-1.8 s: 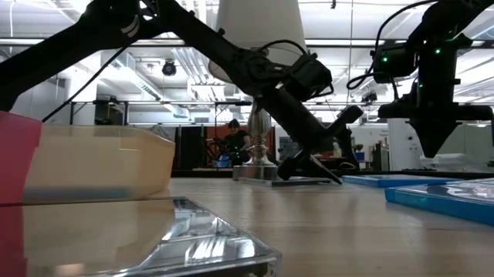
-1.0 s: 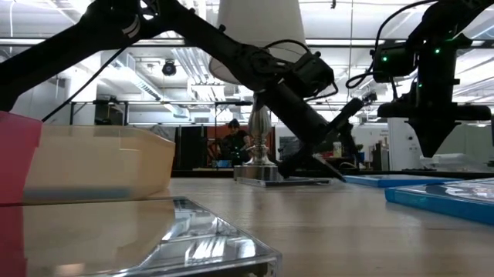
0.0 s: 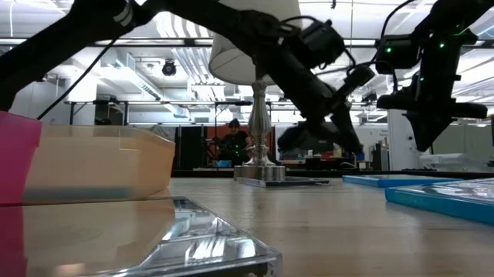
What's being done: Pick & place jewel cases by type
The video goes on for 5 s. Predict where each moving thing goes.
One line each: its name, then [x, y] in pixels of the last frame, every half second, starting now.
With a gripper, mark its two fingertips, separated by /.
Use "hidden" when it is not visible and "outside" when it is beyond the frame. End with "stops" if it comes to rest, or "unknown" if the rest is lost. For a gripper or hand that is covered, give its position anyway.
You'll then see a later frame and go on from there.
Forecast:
slim clear jewel case: [283, 182] [283, 182] [283, 182] [263, 182] [228, 182] stops
robot's left gripper: [359, 149]/[359, 149] [306, 162]/[306, 162] [288, 178]/[288, 178] [260, 184]/[260, 184] [229, 174]/[229, 174] [318, 128]/[318, 128] [341, 141]/[341, 141] [347, 140]/[351, 136] [350, 143]/[360, 132] [340, 138]/[350, 128] [350, 150]/[361, 140]
robot's right gripper: [421, 150]/[421, 150] [417, 143]/[417, 143] [412, 142]/[412, 142] [411, 142]/[411, 142] [410, 142]/[410, 142] [409, 141]/[409, 141] [408, 140]/[408, 140] [406, 137]/[406, 137] [411, 127]/[411, 127] stops

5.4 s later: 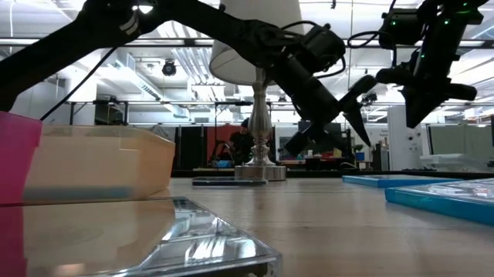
robot's left gripper: [357, 155]/[369, 145] [360, 171]/[372, 161] [355, 175]/[367, 165] [355, 183]/[367, 174] [358, 185]/[369, 175] [359, 185]/[371, 175] [360, 185]/[372, 175] [363, 183]/[375, 173] [363, 183]/[374, 173] [363, 183]/[374, 172] [368, 180]/[379, 169]
robot's right gripper: [409, 127]/[409, 127] [408, 126]/[408, 126] [416, 129]/[416, 129] [420, 132]/[420, 132] [438, 149]/[439, 149] [451, 164]/[451, 164] [452, 179]/[452, 179] [445, 184]/[445, 184] [434, 184]/[434, 184] stops

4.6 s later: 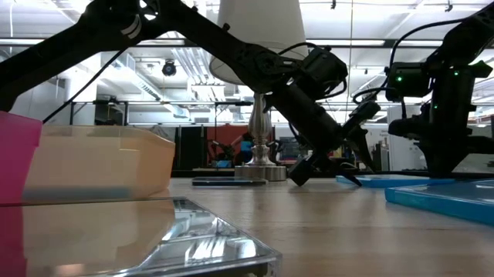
blue disc case: [395, 181] [394, 181] [394, 181] [394, 181] [392, 182] [389, 182] [389, 182] [389, 182] [389, 182] [386, 182] [382, 182]
robot's left gripper: [363, 183]/[375, 172] [369, 179]/[380, 168] [366, 179]/[378, 168] [362, 178]/[374, 168] [348, 186]/[361, 176] [326, 190]/[339, 183] [318, 202]/[332, 196] [329, 205]/[341, 195] [337, 186]/[349, 177] [315, 195]/[329, 188] [274, 193]/[288, 189]
robot's right gripper: [436, 185]/[436, 185] [436, 186]/[436, 186] [435, 185]/[435, 185] [435, 184]/[435, 184] [435, 184]/[435, 184] [431, 183]/[431, 183] [431, 183]/[431, 183] [430, 182]/[430, 183] [430, 182]/[430, 182] [427, 182]/[427, 182] [420, 180]/[420, 180]

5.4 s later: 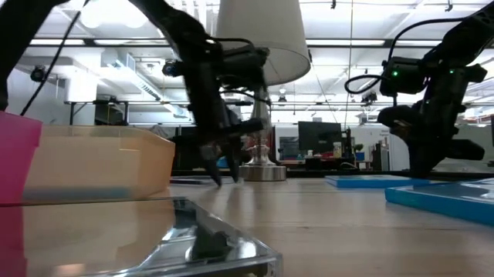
robot's left gripper: [216, 190]/[230, 188] [240, 170]/[253, 165] [276, 169]/[289, 162] [323, 171]/[336, 163] [312, 182]/[326, 174] [317, 183]/[334, 171] [321, 189]/[336, 175] stops
robot's right gripper: [414, 178]/[414, 178] [414, 178]/[414, 178] [414, 178]/[414, 178] [414, 178]/[414, 178] [414, 177]/[414, 177] [414, 177]/[414, 177] [414, 176]/[414, 176] [405, 171]/[405, 171] [396, 164]/[396, 164] [423, 176]/[423, 176] [407, 187]/[407, 187]

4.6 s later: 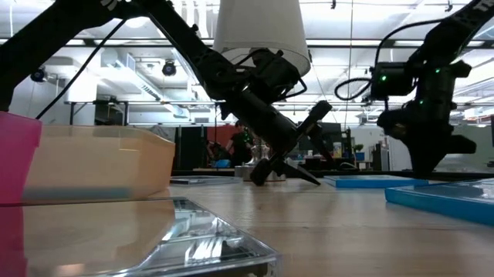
blue disc case: [375, 182] [367, 182] [360, 182] [357, 175] [353, 169] [352, 167] [353, 162] [354, 153] [301, 70] [209, 54] [116, 97]
robot's left gripper: [322, 190]/[337, 175] [321, 189]/[336, 175] [321, 189]/[336, 174] [324, 186]/[338, 171] [332, 180]/[346, 163] [344, 171]/[357, 152] [345, 167]/[346, 165] [345, 150]/[345, 150] [309, 48]/[309, 48] [147, 10]/[147, 10] [58, 74]/[58, 74]
robot's right gripper: [419, 180]/[420, 180] [400, 186]/[400, 186] [396, 189]/[396, 189] [395, 189]/[396, 189] [393, 188]/[393, 188] [382, 185]/[382, 185] [382, 183]/[382, 183] [394, 120]/[394, 120] [381, 73]/[381, 73] [376, 77]/[376, 77] [376, 78]/[376, 78]

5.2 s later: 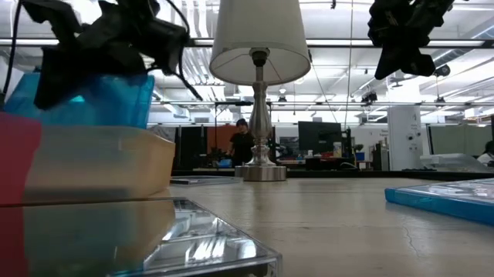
blue disc case: [79, 114] [84, 124] [88, 133] [89, 145] [82, 162] [71, 185] stops
robot's left gripper: [35, 104]/[35, 104] [34, 110]/[34, 110] [11, 121]/[11, 121] [49, 141]/[40, 134] [77, 145]/[57, 134] [83, 129]/[65, 117] [136, 67]/[129, 54] [186, 33]/[186, 33] [194, 34]/[194, 34] [198, 46]/[198, 46] [210, 97]/[210, 97]
robot's right gripper: [376, 78]/[376, 78] [376, 79]/[376, 79] [375, 79]/[375, 79] [375, 79]/[375, 79] [375, 79]/[375, 79] [376, 79]/[376, 79] [384, 66]/[384, 66] [426, 39]/[426, 39] outside outside outside

